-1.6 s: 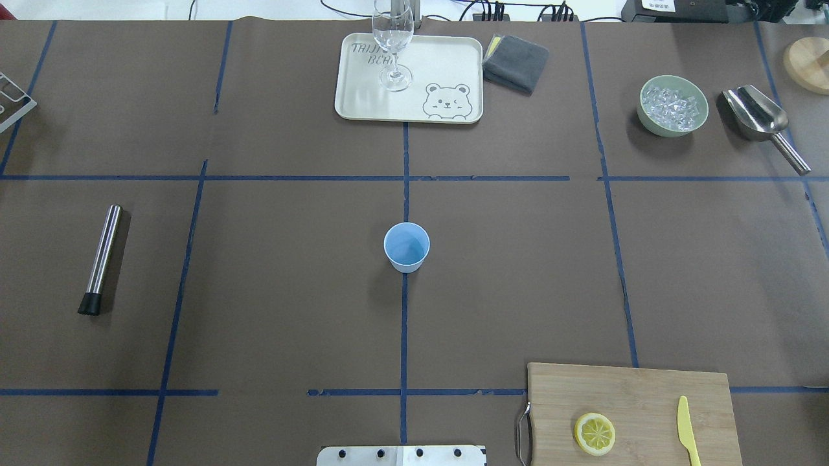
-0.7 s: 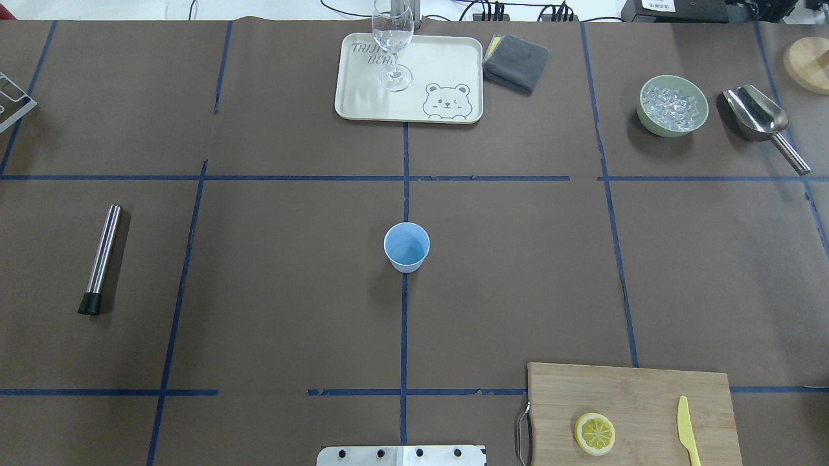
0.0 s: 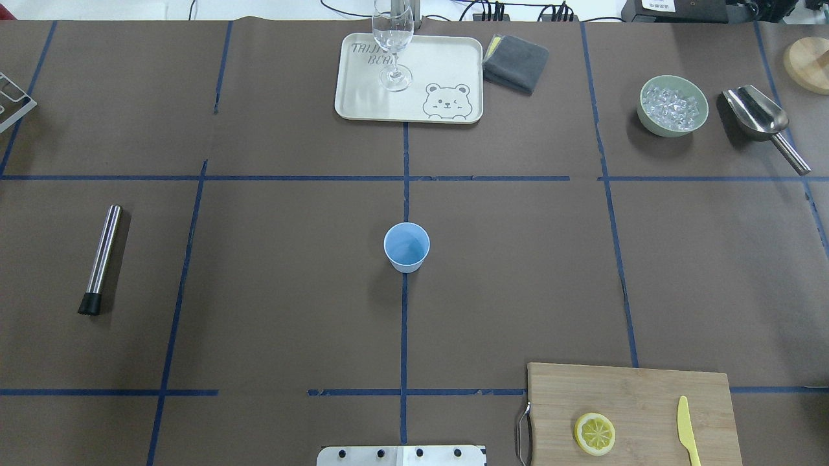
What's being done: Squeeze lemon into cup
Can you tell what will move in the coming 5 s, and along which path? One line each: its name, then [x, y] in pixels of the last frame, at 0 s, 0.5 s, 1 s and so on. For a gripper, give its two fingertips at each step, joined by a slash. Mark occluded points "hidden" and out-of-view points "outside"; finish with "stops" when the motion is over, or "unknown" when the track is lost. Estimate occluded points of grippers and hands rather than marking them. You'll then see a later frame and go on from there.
robot's right gripper: outside outside [767, 198]/[812, 179] [643, 249]/[688, 224] [571, 342]/[618, 318] [548, 413]/[596, 387] [566, 422]/[614, 395] [568, 428]/[615, 401] [571, 436]/[617, 408] [570, 444]/[616, 418] [573, 443]/[617, 419]

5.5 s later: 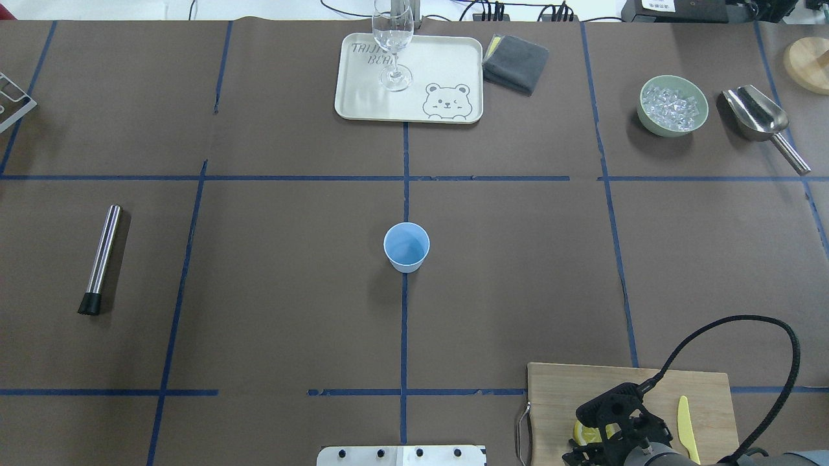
lemon slice: [595, 432] [595, 428] [595, 423] [591, 416] [571, 394] [544, 366] hidden [425, 261] [403, 246] stops
robot's right gripper: [573, 443]/[615, 420] [575, 438]/[614, 417] [577, 431]/[608, 415] [571, 425]/[603, 409] [573, 394]/[587, 389] [514, 365]/[529, 360] [461, 309]/[478, 305] [415, 250]/[430, 247] [391, 237]/[406, 234] [395, 236]/[409, 233] [392, 237]/[413, 233]

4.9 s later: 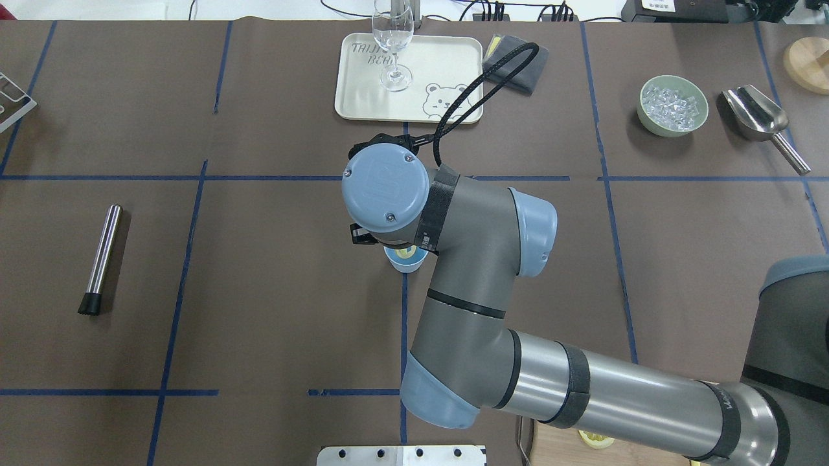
robot's left gripper: outside outside outside outside outside outside outside outside [0, 174]/[43, 187] [63, 204]/[104, 214] [88, 212]/[126, 219]
robot's right gripper: [393, 237]/[411, 233] [377, 240]/[426, 230] [390, 233]/[443, 218] [511, 202]/[559, 176] [701, 183]/[747, 155] outside outside outside outside stops

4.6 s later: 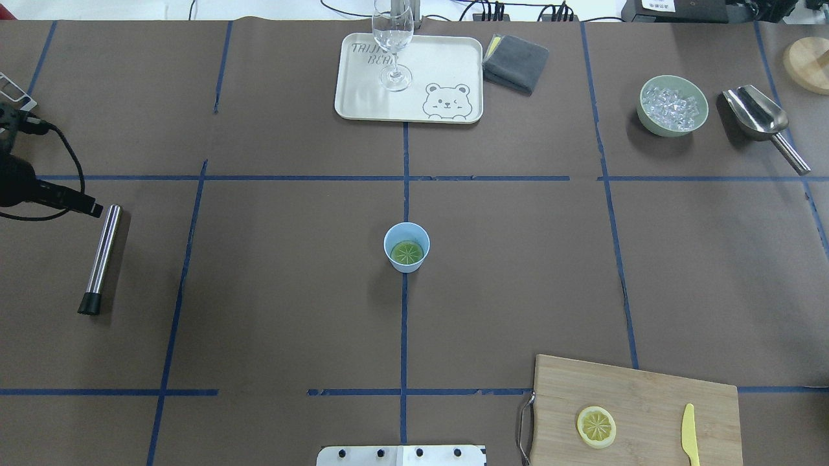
steel muddler with black tip: [101, 260] [101, 260] [101, 260] [101, 260] [103, 258] [108, 254] [124, 218] [146, 156] [208, 138] [342, 149] [390, 171]
robot's left gripper: [78, 210]/[117, 218] [89, 212]/[127, 220] [98, 216]/[123, 220] [102, 220]/[126, 223] [107, 221]/[128, 225] [120, 215]/[133, 218] [140, 165]/[152, 169] [181, 83]/[193, 90] [281, 63]/[293, 71] [375, 109]/[386, 120] [389, 125]/[399, 139]

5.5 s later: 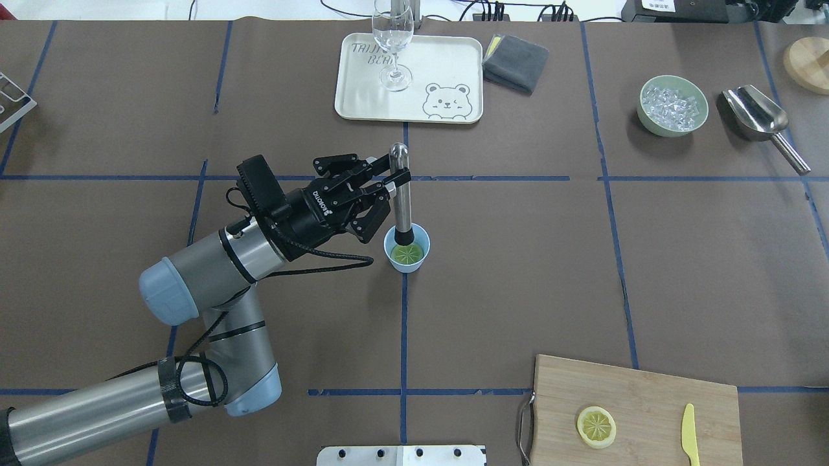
steel muddler with black tip: [402, 195] [405, 207] [407, 204] [409, 199] [408, 191] [394, 163] [358, 149] [301, 157] [221, 181] [156, 214] [133, 231]
robot's left gripper: [400, 158]/[410, 171] [404, 173]/[415, 186] [404, 186]/[415, 197] [408, 187]/[418, 198] [404, 147]/[416, 159] [389, 122]/[401, 134] [363, 104]/[375, 112] [310, 109]/[324, 117] [235, 136]/[249, 141] [166, 170]/[181, 174] [141, 192]/[156, 193]

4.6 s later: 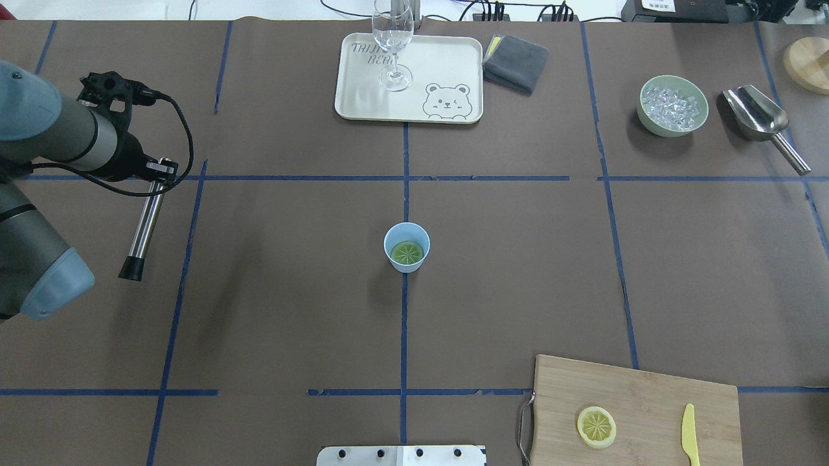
steel muddler with black tip: [148, 221] [127, 235] [109, 248] [111, 255] [113, 262] stops
robot's left gripper: [156, 177]/[171, 180] [133, 197]/[148, 197] [109, 208]/[125, 209] [108, 216]/[124, 217] [117, 223]/[132, 224] [106, 217]/[151, 222] [71, 171]/[125, 183] outside outside outside outside

